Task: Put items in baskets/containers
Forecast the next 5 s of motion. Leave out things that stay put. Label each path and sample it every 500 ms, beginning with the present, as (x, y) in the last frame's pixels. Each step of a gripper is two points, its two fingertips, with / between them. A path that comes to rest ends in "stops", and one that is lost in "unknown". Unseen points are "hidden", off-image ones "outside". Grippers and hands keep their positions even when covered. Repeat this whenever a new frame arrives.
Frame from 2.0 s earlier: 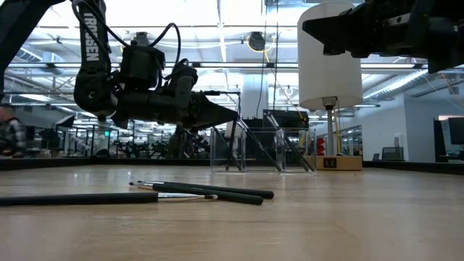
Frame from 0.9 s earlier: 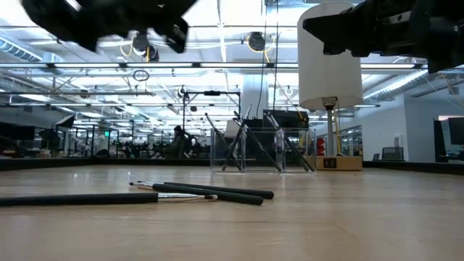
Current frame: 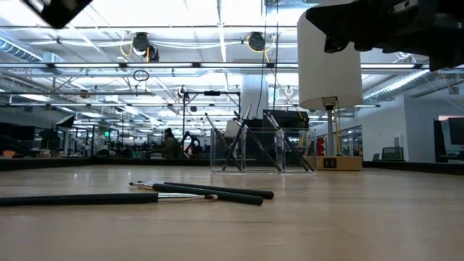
long black makeup brush: (102, 199) (102, 199) (102, 199) (102, 199) (102, 199) (100, 200) (88, 201) (76, 201) (77, 200) (81, 194) (83, 191)
robot's left gripper: outside (145, 106)/(139, 101) (136, 139)/(125, 136) (166, 183)/(163, 183) (124, 237)/(117, 248) (107, 240)/(106, 241) (111, 220)/(110, 221) (111, 191)/(110, 191) (116, 188)/(116, 188) (145, 127)/(145, 127) (116, 145)/(113, 146)
robot's right gripper: (301, 22)/(301, 22) (301, 25)/(301, 25) (301, 29)/(301, 29) (327, 19)/(327, 19) (328, 13)/(328, 13) stops

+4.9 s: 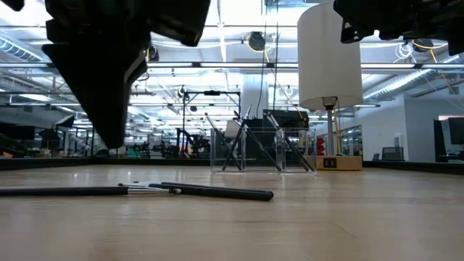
long black makeup brush: (83, 191) (83, 191) (82, 192) (82, 192) (82, 193) (82, 193) (86, 192) (76, 195) stops
robot's left gripper: (123, 144)/(122, 144) (129, 161)/(125, 160) (131, 175)/(128, 178) (123, 207)/(117, 214) (103, 240)/(102, 242) (127, 210)/(127, 211) (142, 185)/(142, 185) (109, 195)/(107, 197) (82, 246)/(80, 249) (98, 228)/(98, 228) (94, 210)/(94, 210)

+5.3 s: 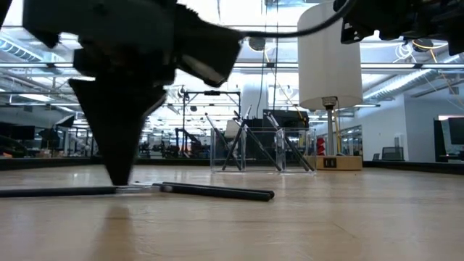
long black makeup brush: (78, 191) (81, 191) (81, 191) (81, 192) (81, 193) (84, 192) (86, 188) (104, 138) (137, 90) (176, 63) (214, 36)
robot's left gripper: (112, 179)/(111, 179) (102, 172)/(101, 172) (99, 168)/(93, 171) (87, 205)/(77, 213) (77, 239)/(76, 240) (99, 202)/(99, 203) (102, 185)/(101, 186) (115, 146)/(114, 146) (204, 36)/(204, 36) outside outside
robot's right gripper: (328, 13)/(328, 13) (328, 13)/(328, 13) (328, 13)/(328, 13) (329, 13)/(329, 13) (329, 14)/(329, 14) (328, 14)/(328, 14) (328, 13)/(328, 13) (328, 14)/(328, 14) (329, 15)/(329, 15) (329, 23)/(329, 23) (331, 37)/(331, 37)

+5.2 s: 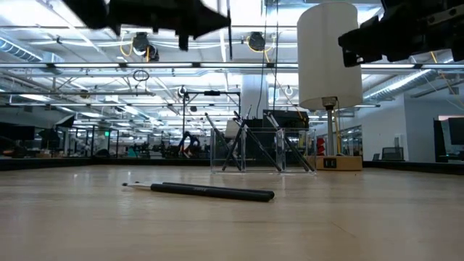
long black makeup brush: (229, 25) (215, 45) (220, 62) (226, 84) (228, 106) (234, 118) (236, 121) (235, 123) (239, 134) (238, 138) (235, 141)
robot's left gripper: (230, 19)/(231, 18) (210, 45)/(210, 45) (216, 58)/(217, 58) (226, 70)/(226, 69) (227, 97)/(227, 97) (234, 115)/(234, 114) (235, 114)/(235, 114) (235, 117)/(235, 117) (232, 122)/(234, 121) (202, 34)/(203, 31) (153, 73)/(153, 73)
robot's right gripper: (332, 46)/(332, 46) (321, 48)/(321, 48) (310, 37)/(310, 37) (309, 39)/(309, 39) (309, 40)/(309, 40) (309, 42)/(309, 42) (309, 42)/(309, 42) (309, 40)/(309, 40) (310, 51)/(310, 51) (311, 55)/(311, 55) (310, 64)/(310, 64)

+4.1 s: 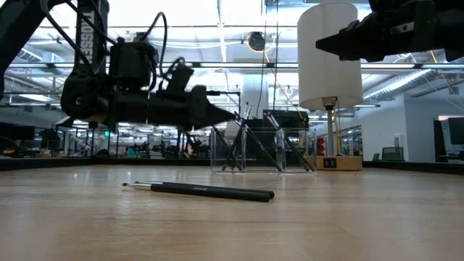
fine-tipped black makeup brush: (196, 191) (196, 191) (196, 191) (196, 191) (196, 191) (196, 191) (196, 191) (196, 191) (196, 191) (201, 191) (209, 190)
robot's left gripper: (232, 118)/(234, 118) (189, 31)/(189, 27) (149, 78)/(149, 78) (151, 111)/(151, 111) (169, 82)/(168, 82) (172, 89)/(172, 88) (175, 92)/(175, 92) (175, 96)/(176, 96) (174, 104)/(174, 104) stops
robot's right gripper: (310, 51)/(310, 51) (311, 56)/(311, 56) (306, 62)/(306, 62) (304, 80)/(304, 80) (291, 33)/(291, 33) outside (101, 17)/(108, 24) (145, 132)/(168, 139) (153, 161)/(171, 161) (157, 178)/(174, 177) (179, 204)/(194, 199)

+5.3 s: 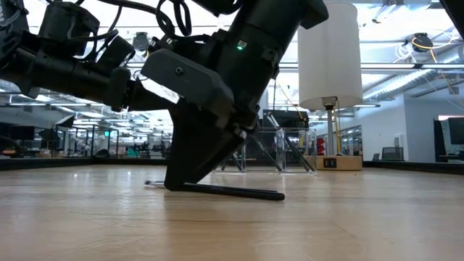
slim black makeup brush: (212, 188) (212, 188) (212, 188) (212, 188) (212, 188) (212, 188) (212, 188) (231, 186) (234, 186) (233, 184) (249, 179)
robot's right gripper: (198, 215)/(210, 207) (237, 240)/(241, 227) (210, 162)/(218, 162) (191, 142)/(203, 143) (184, 165)/(197, 165) (184, 170)/(198, 170) (182, 179)/(197, 178) (195, 189)/(207, 186) (219, 208)/(224, 206) (226, 211)/(226, 211) (217, 186)/(217, 186)

